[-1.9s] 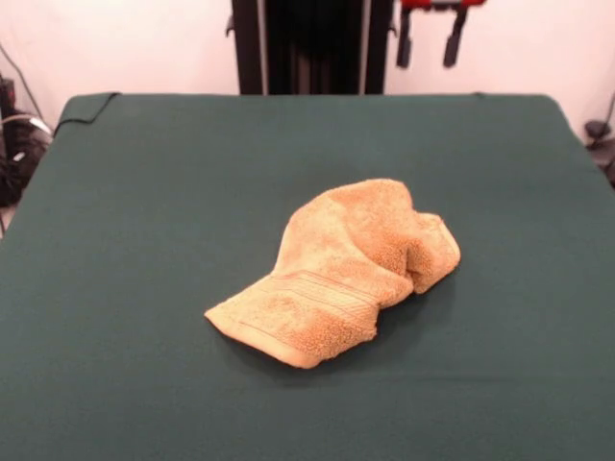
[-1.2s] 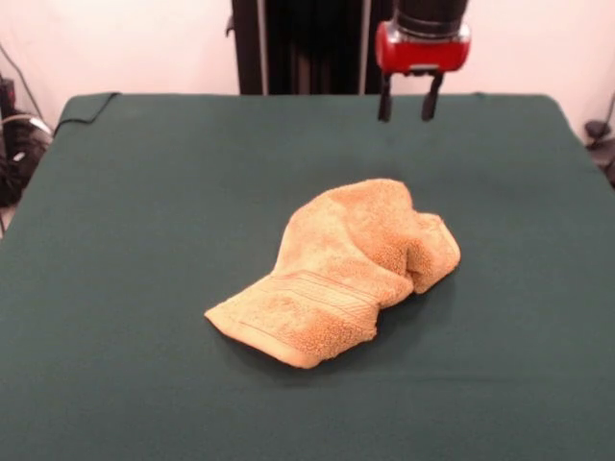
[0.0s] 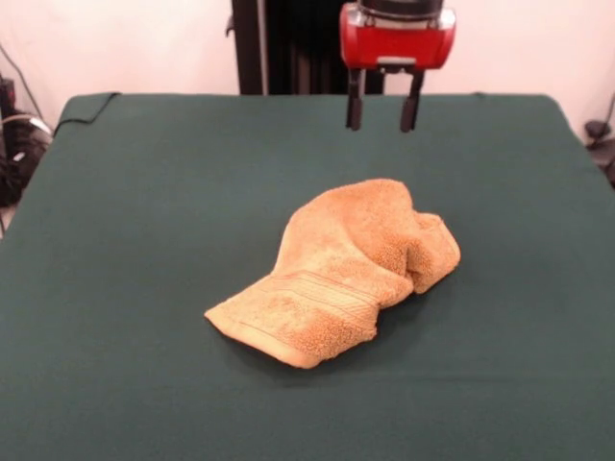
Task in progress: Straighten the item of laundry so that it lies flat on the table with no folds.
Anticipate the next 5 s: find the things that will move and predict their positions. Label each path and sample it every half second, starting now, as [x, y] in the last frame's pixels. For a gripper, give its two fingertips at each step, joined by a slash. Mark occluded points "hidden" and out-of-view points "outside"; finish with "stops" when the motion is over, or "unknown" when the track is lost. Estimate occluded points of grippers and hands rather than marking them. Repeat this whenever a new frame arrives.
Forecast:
orange towel: [338, 271] [338, 271] [338, 271] [338, 271] [338, 280] [338, 303] [340, 321] [340, 312] [342, 270] [324, 234] [294, 180]
gripper: [397, 134]/[359, 131] [388, 174]/[350, 171] [389, 195]/[354, 191] [392, 207]/[357, 202] [396, 226]/[359, 221] [398, 241]/[358, 236] [373, 241]/[373, 241] [368, 234]/[368, 234] [388, 142]/[388, 142] [375, 45]/[375, 45] outside

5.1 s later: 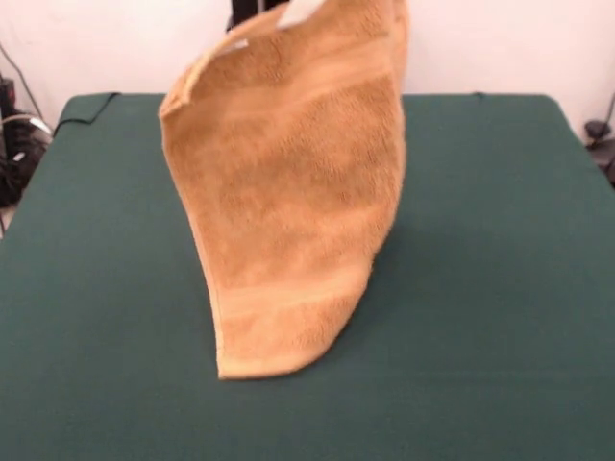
orange towel: [291, 175] [263, 119] [245, 83] [232, 37] [143, 49] [113, 73] [158, 117] [199, 165] [221, 191] [229, 205] [234, 220]
gripper: outside outside outside outside outside outside outside [203, 60]/[203, 60] [244, 97]/[244, 97] [280, 112]/[280, 112] [292, 124]/[292, 124]

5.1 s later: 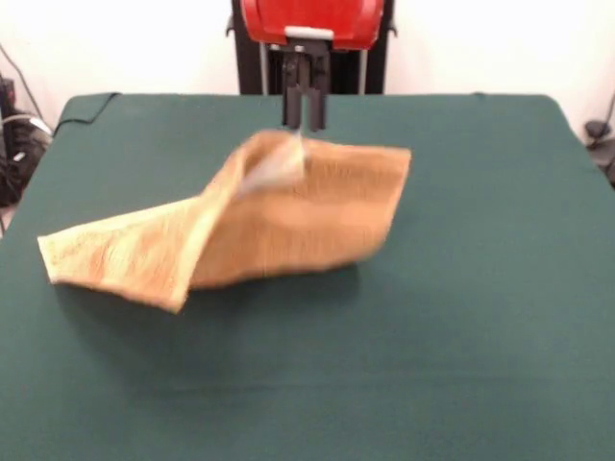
orange towel: [234, 224] [206, 278] [197, 294] stops
gripper: [312, 132]/[301, 131] [335, 140]/[287, 133] [337, 141]/[289, 135] [356, 145]/[308, 139] [376, 182]/[332, 177] [353, 221]/[314, 216] [334, 246]/[297, 240] [352, 263]/[313, 257] [389, 272]/[346, 267] [378, 297]/[332, 291] [354, 301]/[309, 294]

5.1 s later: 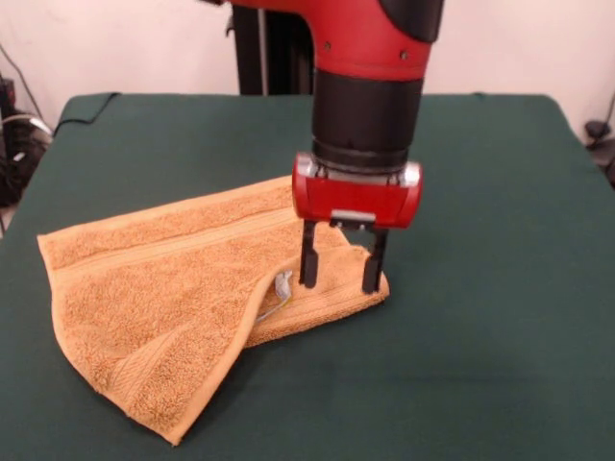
gripper: [354, 298]/[309, 291] [363, 227]/[314, 220] [343, 181]/[292, 172] [289, 170]/[244, 161] [288, 177]/[246, 169] [316, 200]/[276, 193] [342, 231]/[304, 227] [359, 264]/[323, 262] [359, 264]/[324, 263] [364, 265]/[328, 265] [380, 278]/[343, 279]

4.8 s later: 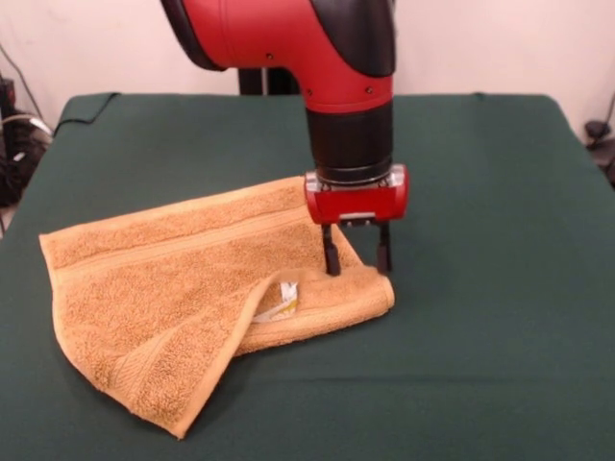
orange towel: [200, 296] [204, 298] [207, 299] [209, 301] [211, 304] [212, 308] [213, 315] stops
gripper: [373, 273]/[337, 273] [399, 291]/[361, 292] [415, 300]/[376, 302] [432, 320]/[392, 323] [439, 338]/[397, 341] [438, 351]/[396, 354] [445, 365]/[401, 368] [449, 370]/[403, 374] [459, 353]/[411, 357] [465, 281]/[411, 285] [427, 249]/[368, 251]

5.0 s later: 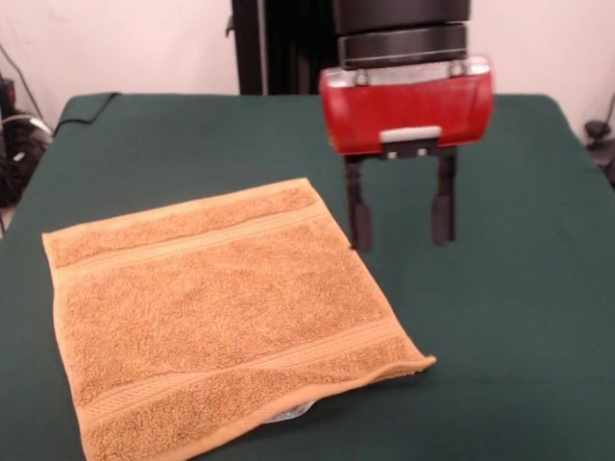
gripper: [436, 248]/[377, 251] [381, 261]/[325, 262] [382, 279]/[330, 280] [384, 275]/[334, 276] [375, 210]/[320, 210] [305, 158]/[240, 155] [225, 202]/[164, 198] [218, 289]/[163, 286] [258, 337]/[210, 336] [279, 326]/[234, 326] [284, 316]/[240, 316]

